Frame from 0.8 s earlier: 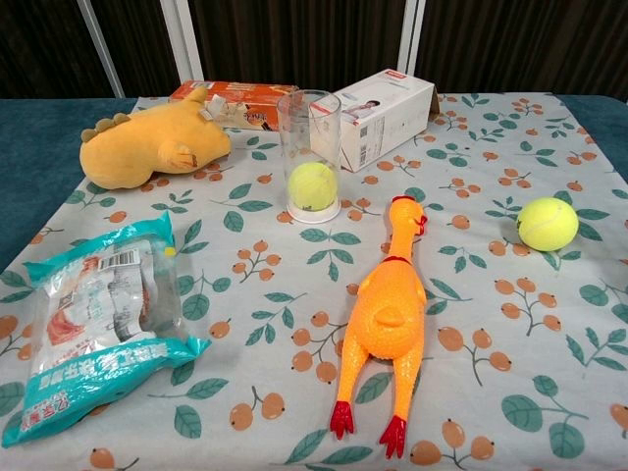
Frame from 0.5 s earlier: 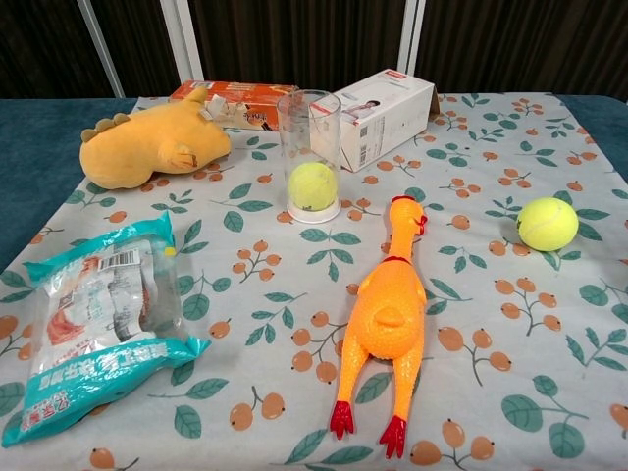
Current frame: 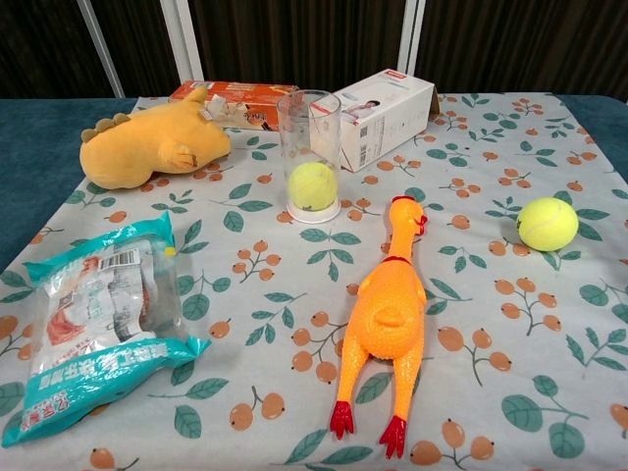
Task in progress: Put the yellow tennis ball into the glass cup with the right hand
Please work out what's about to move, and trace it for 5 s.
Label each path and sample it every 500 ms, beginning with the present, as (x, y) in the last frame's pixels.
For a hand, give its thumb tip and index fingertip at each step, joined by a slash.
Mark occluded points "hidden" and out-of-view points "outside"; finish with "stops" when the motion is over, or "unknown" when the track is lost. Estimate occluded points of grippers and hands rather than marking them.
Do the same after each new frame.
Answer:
yellow tennis ball: (548, 224) (548, 224) (548, 224) (548, 224) (546, 224) (542, 225) (540, 199) (532, 117) (456, 44) (362, 40) (325, 61)
black five-fingered robot hand: outside outside (624, 134)/(587, 132) (589, 210)/(549, 174) (564, 252)/(528, 201) (554, 245)/(528, 203) (551, 219)/(527, 177) (540, 137)/(521, 90) (463, 64)/(449, 17) (369, 60)/(361, 11) (332, 82)/(325, 30)

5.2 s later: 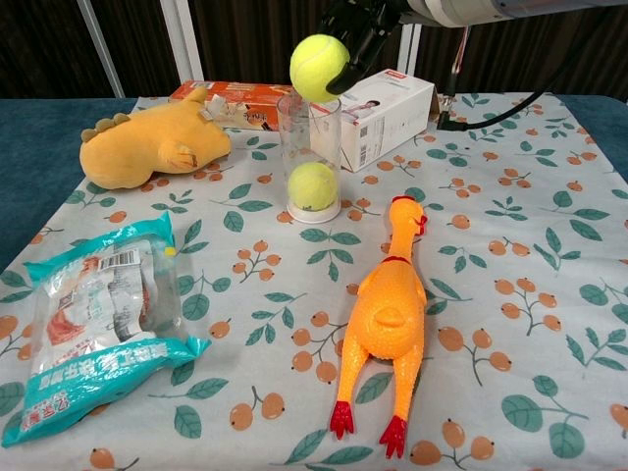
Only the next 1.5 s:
yellow tennis ball: (321, 69) (315, 133) (311, 145) (309, 144)
black five-fingered robot hand: (329, 89)/(320, 37) (345, 68)/(326, 32) outside outside

